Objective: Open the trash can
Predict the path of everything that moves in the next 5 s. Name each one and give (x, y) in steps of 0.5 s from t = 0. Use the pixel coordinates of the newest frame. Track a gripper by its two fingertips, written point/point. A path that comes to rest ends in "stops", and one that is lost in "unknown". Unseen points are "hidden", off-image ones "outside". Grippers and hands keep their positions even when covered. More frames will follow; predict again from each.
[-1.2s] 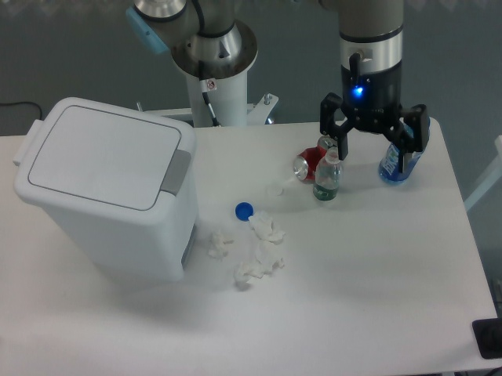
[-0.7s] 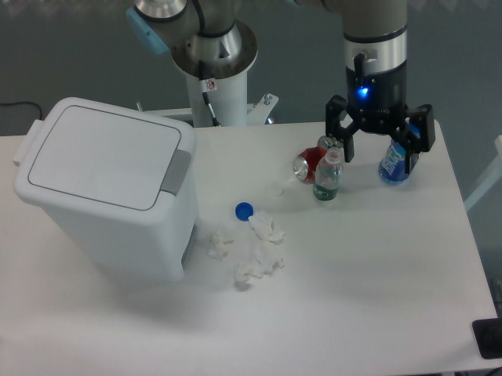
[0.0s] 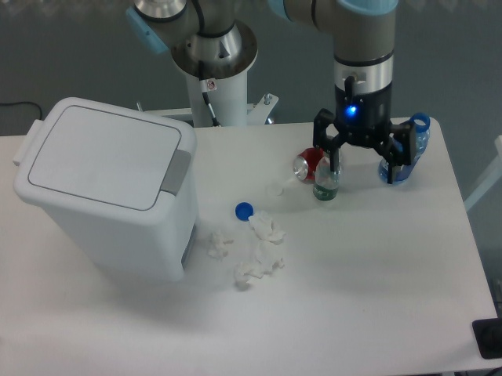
gripper: (390, 180)/(337, 168) (369, 185)/(315, 178) (336, 188)/(280, 184) (300, 189)/(243, 186) (264, 194)/(205, 189) (258, 192)/(199, 187) (253, 194)/(195, 188) (253, 194)/(195, 187) (252, 192)/(194, 185) (247, 190)/(190, 184) (238, 190)/(181, 182)

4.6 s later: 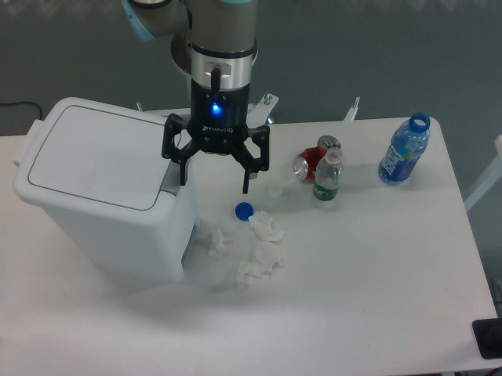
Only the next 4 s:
white trash can lid: (104, 157) (104, 157) (104, 157) (104, 157) (104, 157) (103, 156) (101, 153) (60, 125) (38, 112)
gripper: (243, 190)/(186, 182) (238, 190)/(181, 182) (238, 191)/(181, 183) (238, 192)/(182, 184) (239, 193)/(183, 185) (238, 193)/(182, 185) (239, 194)/(183, 185) (242, 193)/(186, 185) (280, 182)/(219, 177)

